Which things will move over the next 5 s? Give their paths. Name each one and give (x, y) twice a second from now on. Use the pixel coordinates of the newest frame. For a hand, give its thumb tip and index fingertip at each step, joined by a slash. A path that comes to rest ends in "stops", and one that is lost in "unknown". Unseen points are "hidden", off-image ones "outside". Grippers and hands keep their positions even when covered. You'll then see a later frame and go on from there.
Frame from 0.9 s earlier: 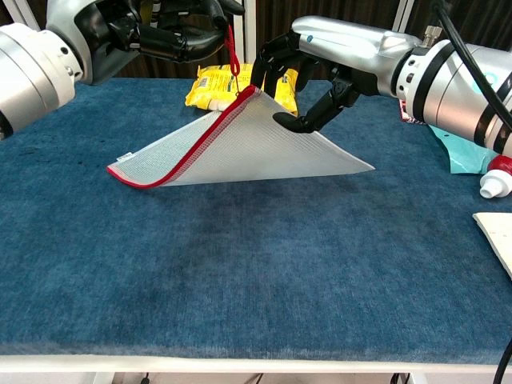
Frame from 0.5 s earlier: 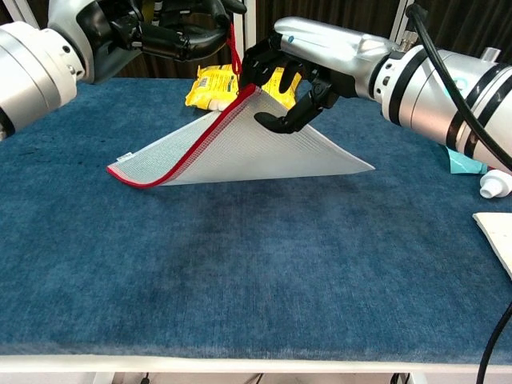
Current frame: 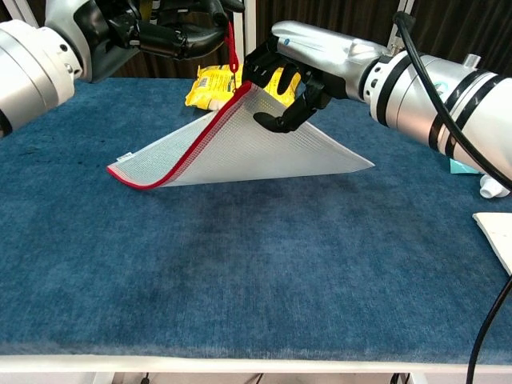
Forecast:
white mesh pouch with red zipper: (242, 145) (242, 146) (245, 142) (249, 132) (257, 121) (280, 114) (296, 108) (300, 106) (268, 154) (268, 185) (274, 199)
left robot hand: (224, 32)/(225, 24) (221, 51)/(220, 43) (212, 88)/(213, 81) (199, 119)/(200, 111) (180, 142)/(180, 136) (135, 160)/(135, 153) (104, 165)/(105, 159) (90, 161)/(90, 155) (69, 144)/(72, 114) outside outside
right robot hand: (254, 117)/(246, 94) (254, 116)/(248, 98) (264, 110)/(260, 93) (275, 100)/(271, 79) (286, 83)/(284, 61) (312, 73)/(311, 51) (331, 63)/(330, 41) (342, 58)/(342, 37) (313, 122)/(309, 102) (371, 193)/(331, 136) (421, 235)/(354, 149)

